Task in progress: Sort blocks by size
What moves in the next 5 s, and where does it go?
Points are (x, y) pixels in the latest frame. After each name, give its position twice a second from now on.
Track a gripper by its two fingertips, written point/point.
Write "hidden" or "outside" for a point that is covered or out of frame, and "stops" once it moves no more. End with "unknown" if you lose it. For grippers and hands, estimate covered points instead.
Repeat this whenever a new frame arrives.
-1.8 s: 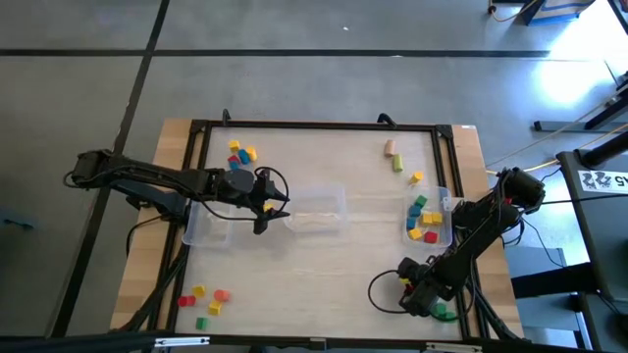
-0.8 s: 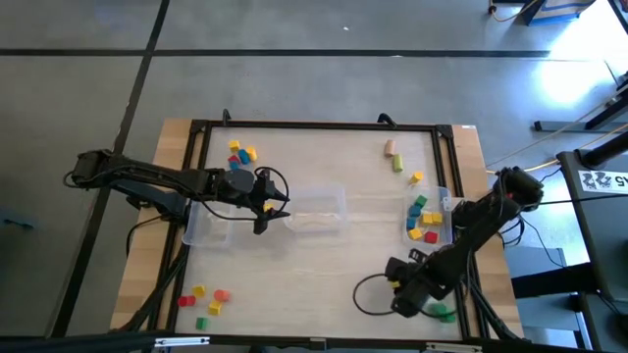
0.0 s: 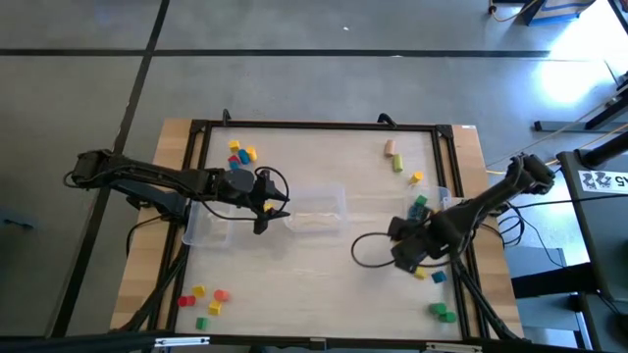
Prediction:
yellow cube: (234, 145) (234, 145) (234, 145) (234, 145) hidden hidden (234, 145) (234, 145) (234, 145) hidden (281, 146)
robot's left gripper: (290, 200)/(290, 214) (290, 200)/(290, 214) (290, 200)/(290, 213) (275, 190)/(276, 204) (244, 150)/(253, 160) (229, 138)/(240, 145) (227, 136)/(238, 139) (230, 144)/(241, 146) (233, 144)/(240, 145) (238, 137)/(245, 139) (267, 138)/(272, 143)
robot's right gripper: (402, 243)/(405, 234) (425, 222)/(429, 214) (436, 222)/(441, 212) (434, 222)/(441, 206) (395, 200)/(403, 184) (372, 188)/(378, 173) (374, 175)/(379, 160) (374, 178)/(377, 162) stops

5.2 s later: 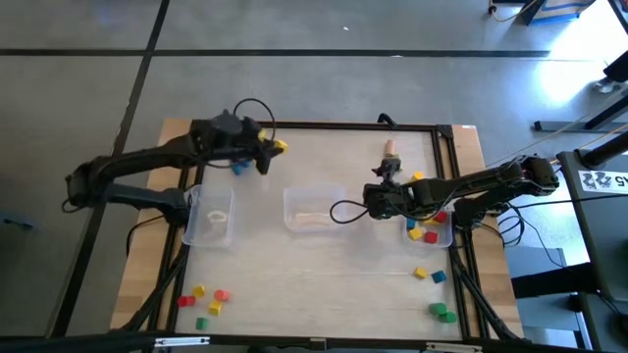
yellow cube: (281, 146) (311, 172) (344, 194) (381, 207) hidden hidden (429, 230) stops
robot's left gripper: (279, 145)/(283, 150) (311, 171)/(313, 177) (343, 195)/(344, 202) (379, 205)/(381, 213) (411, 209)/(413, 217) (415, 211)/(417, 221) (398, 208)/(398, 223) (355, 171)/(356, 186) (298, 142)/(301, 156) (244, 134)/(247, 148) (228, 137)/(226, 151)
robot's right gripper: (370, 187)/(373, 170) (368, 207)/(369, 188) (386, 215)/(386, 193) (392, 220)/(390, 197) (392, 220)/(390, 198) (393, 219)/(391, 196) (392, 210)/(392, 188) (394, 194)/(398, 172) (389, 183)/(395, 164) (377, 180)/(382, 163) (377, 181)/(381, 164)

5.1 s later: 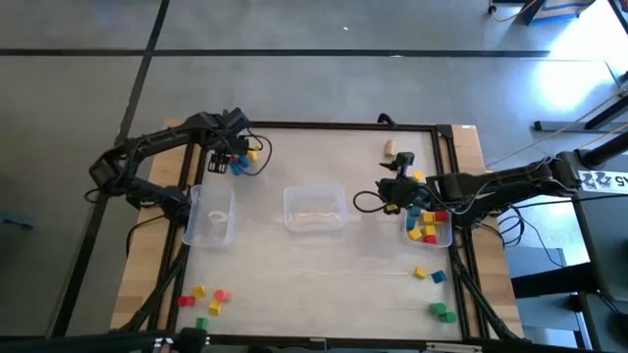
red cube: (234, 160) hidden hidden hidden hidden hidden (301, 163) (342, 189) (387, 204) (416, 212) (414, 225)
robot's left gripper: (227, 141)/(225, 155) (234, 150)/(229, 163) (236, 156)/(231, 167) (234, 158)/(232, 164) (228, 144)/(227, 151) (245, 134)/(245, 143) (294, 150)/(296, 160) (343, 185)/(344, 194) (392, 199)/(393, 209) (419, 208)/(420, 218) (417, 215)/(418, 225)
robot's right gripper: (377, 181)/(381, 164) (376, 182)/(380, 164) (376, 183)/(380, 166) (376, 184)/(379, 167) (376, 184)/(379, 167) (376, 184)/(379, 167) (369, 199)/(369, 179) (372, 191)/(371, 169) (387, 179)/(388, 156) stops

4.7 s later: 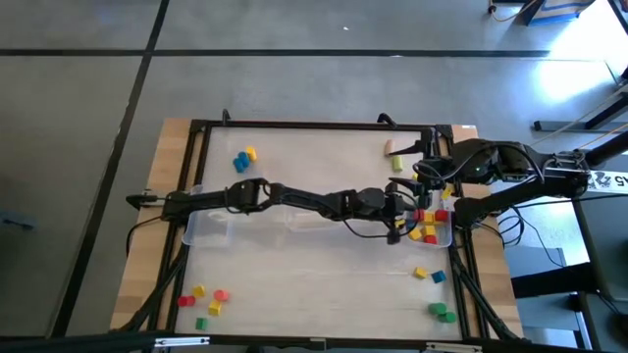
red cube: (419, 215) (411, 232) stops
tan wooden cylinder: (390, 148) (390, 148) (390, 148) (390, 148) (390, 148) (390, 148) (390, 148) hidden hidden hidden (341, 154)
robot's left gripper: (419, 212)/(419, 221) (416, 213)/(416, 227) (407, 214)/(404, 230) (364, 195)/(362, 210) (340, 178)/(339, 193) (307, 169)/(308, 185) (304, 170)/(305, 186) (304, 175)/(305, 190) (304, 175)/(305, 191) (305, 175)/(305, 191) (300, 172)/(301, 187)
robot's right gripper: (389, 178)/(390, 155) (389, 177)/(390, 154) (393, 179)/(393, 156) (401, 163)/(406, 141) (406, 153)/(413, 133) (395, 155)/(401, 137) (391, 151)/(401, 138) (385, 152)/(397, 141) (382, 157)/(391, 147) (382, 155)/(386, 150) (348, 155)/(350, 148)

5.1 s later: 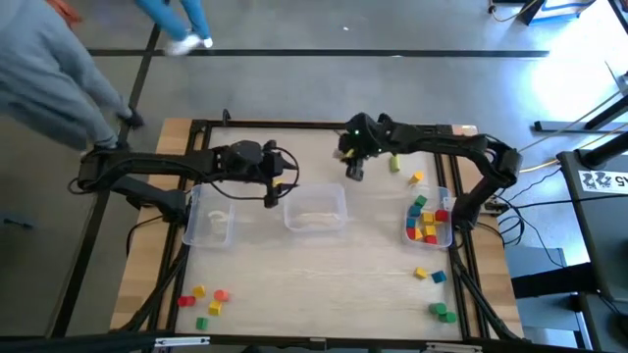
tan wooden cylinder: (341, 154) (331, 180) (325, 196) stops
light green cylinder: (394, 164) hidden hidden hidden hidden hidden hidden hidden hidden (362, 162) (334, 175)
robot's right gripper: (341, 161)/(342, 154) (325, 193)/(323, 184) (329, 201)/(327, 193) (330, 204)/(327, 191) (340, 186)/(339, 170) (378, 165)/(383, 151) (391, 166)/(400, 155) (390, 170)/(399, 161) (392, 168)/(396, 163) (361, 166)/(364, 161) (333, 185)/(332, 177)

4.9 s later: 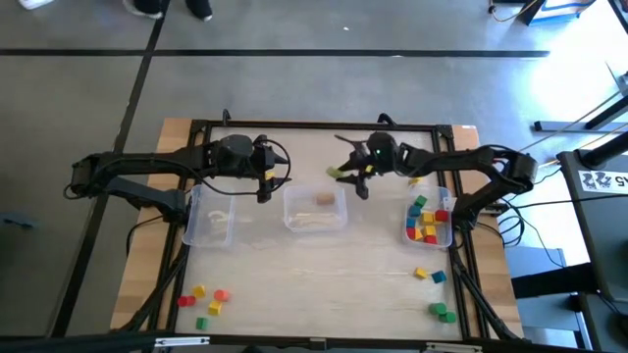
light green cylinder: (335, 173) (334, 184) (333, 195) (332, 207) stops
yellow cylinder: hidden hidden hidden hidden hidden hidden hidden hidden (280, 153) (292, 171) (305, 188)
robot's left gripper: (290, 163)/(291, 179) (291, 162)/(292, 177) (291, 161)/(293, 177) (284, 150)/(289, 164) (255, 134)/(265, 143) (246, 142)/(256, 150) (249, 150)/(257, 157) (254, 149)/(259, 154) (282, 157)/(286, 163) (302, 176)/(304, 185) (306, 186)/(308, 194)
robot's right gripper: (336, 181)/(336, 173) (330, 209)/(327, 200) (333, 208)/(331, 198) (333, 205)/(331, 188) (333, 202)/(332, 185) stops

